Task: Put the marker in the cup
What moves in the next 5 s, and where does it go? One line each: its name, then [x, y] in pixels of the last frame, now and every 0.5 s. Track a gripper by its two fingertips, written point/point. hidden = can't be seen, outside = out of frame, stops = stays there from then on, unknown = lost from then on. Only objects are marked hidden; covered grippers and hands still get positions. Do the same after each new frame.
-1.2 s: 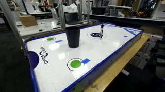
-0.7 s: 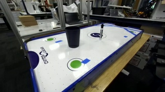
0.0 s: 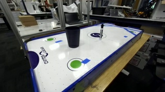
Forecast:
black robot gripper: outside outside outside outside outside outside [121, 8]/[116, 7] [113, 15]/[109, 13] [107, 18]/[102, 16] [104, 22]/[100, 20] [105, 27]/[101, 24]

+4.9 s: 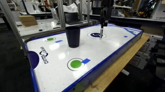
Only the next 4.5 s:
black and white marker: [102, 32] [102, 32] [101, 32] [100, 28] [97, 13] [88, 9] [79, 10] [75, 13] hidden hidden
black robot gripper: [105, 26]/[101, 24] [104, 28]/[101, 25] [102, 29]/[100, 28] [100, 26]/[100, 25] [97, 10]/[96, 9] [89, 4]/[88, 3] [80, 4]/[79, 4] [74, 8]/[74, 7] [73, 11]/[72, 10] [71, 15]/[70, 13]

